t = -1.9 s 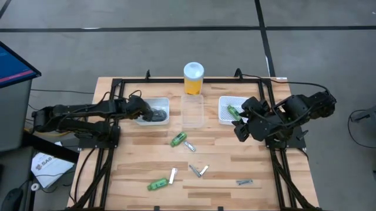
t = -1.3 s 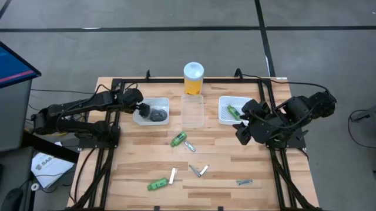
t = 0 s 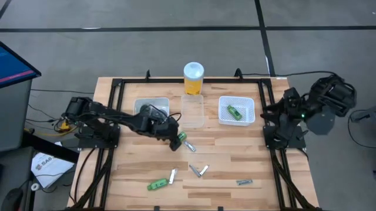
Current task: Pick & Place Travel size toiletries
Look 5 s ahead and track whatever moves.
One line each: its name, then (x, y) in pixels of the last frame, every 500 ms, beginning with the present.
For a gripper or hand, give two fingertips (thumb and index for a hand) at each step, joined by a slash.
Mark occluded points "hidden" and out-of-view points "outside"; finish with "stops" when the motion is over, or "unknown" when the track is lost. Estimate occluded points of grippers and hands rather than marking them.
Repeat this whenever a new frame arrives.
small green bottle: (179, 139) (179, 139) (179, 139) (179, 139) (179, 139) (179, 139) (179, 139) (180, 140) (182, 134) (186, 126) (188, 123)
robot's left gripper: (173, 132)/(180, 140) (169, 126)/(176, 134) (163, 126)/(169, 133) (169, 134)/(175, 141) (169, 138)/(174, 145) (169, 140)/(174, 147) (170, 143)/(174, 149) (171, 144)/(172, 146) (174, 144)/(176, 146) (179, 132)/(181, 134) (184, 130)/(185, 132)
robot's right gripper: (261, 114)/(263, 108) (257, 119)/(258, 114) (256, 121)/(258, 115) (255, 122)/(257, 116) (255, 122)/(257, 116) (255, 122)/(257, 116) (255, 122)/(257, 116) (255, 122)/(257, 117) (254, 122)/(256, 117) (240, 121)/(245, 118) (209, 119)/(215, 115)

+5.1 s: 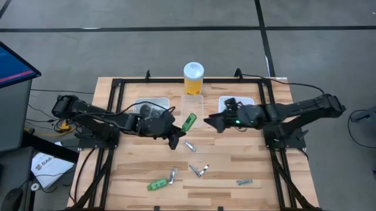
small green bottle: (189, 123) (189, 127) (189, 128) (188, 127) (194, 120) (222, 109) (231, 111) (230, 112) stops
robot's left gripper: (184, 130)/(185, 133) (184, 134)/(185, 137) (183, 133)/(184, 136) (183, 133)/(184, 136) (182, 132)/(185, 138) (179, 129)/(181, 135) (175, 124)/(177, 131) (175, 127)/(177, 134) (173, 127)/(174, 135) (165, 158)/(164, 167) (162, 177)/(161, 188)
robot's right gripper: (204, 119)/(209, 116) (192, 123)/(196, 120) (187, 130)/(190, 128) (188, 128)/(190, 127) (190, 123)/(191, 122) (224, 108)/(227, 106) (244, 110)/(247, 108) (244, 112)/(249, 108) (240, 108)/(248, 102) (240, 103)/(248, 99) (239, 106)/(247, 101)

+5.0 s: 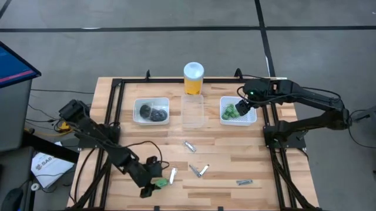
small green bottle: (158, 184) (158, 184) (158, 184) (159, 186) (159, 183) (159, 178) (169, 147) (176, 125) (181, 121) (186, 116) (188, 113)
robot's left gripper: (162, 177)/(161, 188) (162, 178)/(162, 188) (161, 179)/(161, 189) (160, 181)/(160, 192) (157, 181)/(158, 187) (160, 176)/(161, 180) (172, 143)/(173, 147) (179, 120)/(180, 125) (180, 110)/(180, 114) (187, 107)/(187, 112) (190, 106)/(189, 110)
robot's right gripper: (239, 106)/(247, 101) (239, 107)/(246, 101) (239, 107)/(246, 101) (239, 106)/(246, 101) (239, 107)/(246, 101) (235, 109)/(242, 103) (214, 116)/(217, 108) (192, 129)/(191, 117) (185, 130)/(183, 117) (185, 129)/(183, 117) (185, 126)/(183, 115)

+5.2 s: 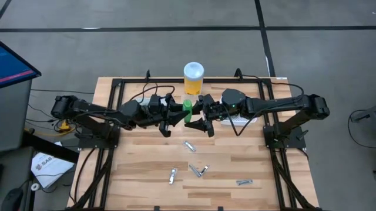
small green bottle: (187, 111) (189, 110) (189, 110) (195, 101) (211, 103) (229, 108) (244, 113) (246, 113) stops
hand on the left: outside outside outside outside outside outside (261, 33)/(251, 35) (276, 58)/(270, 60) (286, 62)/(280, 63) (288, 56)/(283, 57) (272, 38)/(267, 39)
hand on the right: outside outside outside outside outside outside (252, 47)/(248, 53) (302, 46)/(298, 50) (327, 76)/(323, 81) (330, 87)/(328, 92) (309, 81)/(308, 87)
robot's left gripper: (190, 107)/(189, 111) (191, 108)/(191, 112) (191, 107)/(191, 111) (191, 106)/(191, 114) (186, 108)/(185, 118) (172, 102)/(171, 110) (171, 105)/(169, 114) (173, 146)/(172, 155) (174, 173)/(174, 181) (168, 179)/(169, 185) (169, 174)/(173, 177)
robot's right gripper: (185, 125)/(183, 115) (184, 122)/(183, 115) (184, 120)/(184, 117) (188, 115)/(187, 112) (226, 98)/(228, 95) (245, 112)/(247, 111) (243, 117)/(250, 112) (238, 108)/(245, 101) (242, 110)/(246, 103) (242, 114)/(246, 106) (243, 115)/(246, 107)

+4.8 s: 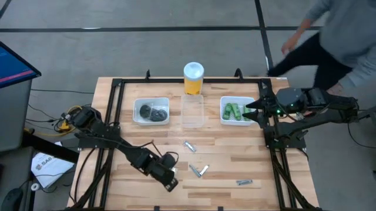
silver nail clipper: (173, 176) (173, 176) hidden hidden hidden hidden (189, 120) (189, 108) hidden hidden (192, 116)
hand on the left: (290, 52)/(284, 54) (235, 37)/(231, 39) (166, 55)/(163, 57) (144, 74)/(137, 76) (145, 74)/(138, 76) (146, 74)/(139, 76) (147, 74)/(140, 76) (160, 40)/(157, 43) (180, 15)/(177, 18) (193, 4)/(190, 5) outside
hand on the right: (329, 89)/(328, 94) (298, 77)/(298, 83) outside outside outside outside outside (256, 76)/(263, 77) (216, 53)/(219, 58) (185, 27)/(187, 32) (172, 9)/(176, 13)
robot's left gripper: (168, 176)/(172, 180) (167, 173)/(173, 176) (171, 175)/(177, 178) (169, 182)/(175, 184) (170, 182)/(172, 182) (179, 168)/(180, 169) (188, 124)/(190, 125) (187, 107)/(189, 108) (188, 113)/(190, 114) (187, 113)/(191, 115) (194, 125)/(196, 132)

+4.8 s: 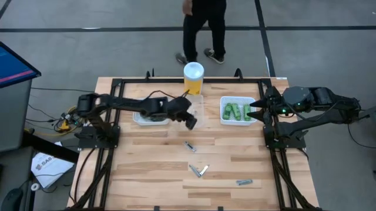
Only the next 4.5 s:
silver nail clipper: (190, 146) (190, 146) (190, 146) (190, 146) (189, 147) (189, 146) (193, 129) (190, 101) (191, 109) (190, 112)
hand on the right: (184, 12)/(187, 16) (154, 5)/(159, 8) outside outside outside (12, 7)/(16, 11) outside outside outside outside
robot's left gripper: (191, 117)/(196, 121) (194, 138)/(193, 149) (197, 144)/(195, 153) (192, 144)/(190, 152) (188, 144)/(186, 151) (187, 146)/(187, 147) (194, 131)/(194, 133) (189, 103)/(190, 104) (189, 110)/(190, 111) (189, 112)/(191, 114)

